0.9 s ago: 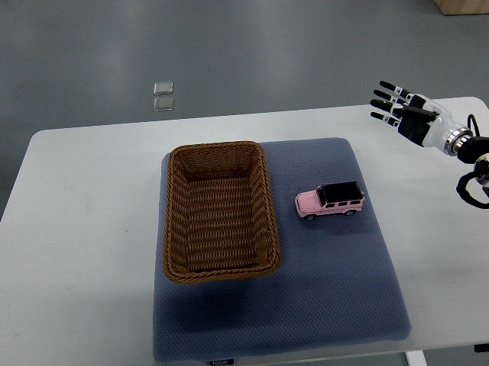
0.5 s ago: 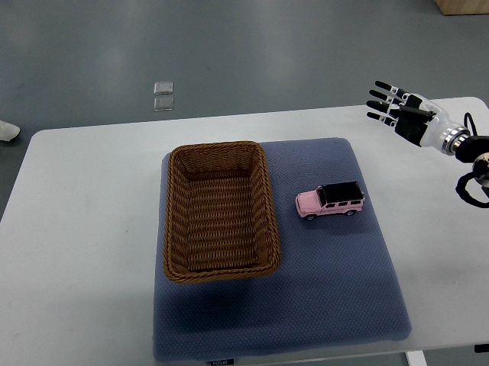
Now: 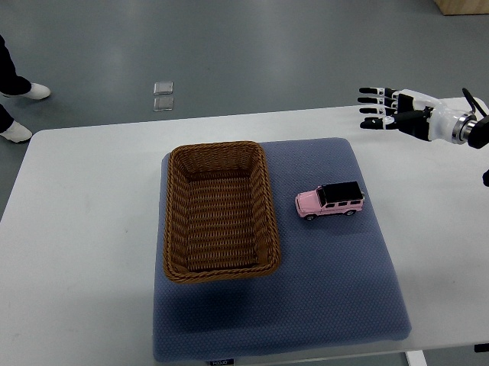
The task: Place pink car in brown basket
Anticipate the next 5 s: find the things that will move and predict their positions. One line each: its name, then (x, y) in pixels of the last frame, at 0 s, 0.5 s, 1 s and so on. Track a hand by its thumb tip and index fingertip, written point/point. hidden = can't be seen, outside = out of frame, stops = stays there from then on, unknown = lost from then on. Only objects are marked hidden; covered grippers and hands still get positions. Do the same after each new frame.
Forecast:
pink toy car: (330, 201) (330, 201) (330, 201) (330, 201) (330, 201) (298, 182) (265, 164) (233, 145) (206, 196) (204, 213) (212, 210)
white and black robot hand: (361, 126)/(360, 90) (351, 158)/(328, 115) (352, 192)/(315, 161) (336, 216)/(307, 184) (331, 215)/(305, 193) (303, 195)/(276, 172) (275, 176)/(248, 152) (247, 157)/(220, 131) (221, 204)/(192, 182) (216, 222)/(189, 200) (226, 218)/(197, 197)

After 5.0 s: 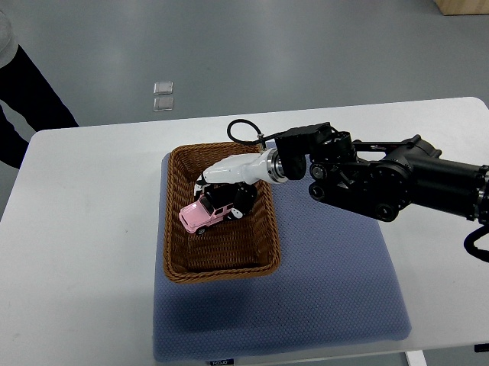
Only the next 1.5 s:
white and black robot hand: (226, 218)/(197, 197) (258, 183)/(245, 159) (289, 149)/(293, 120) (314, 121)/(331, 89)

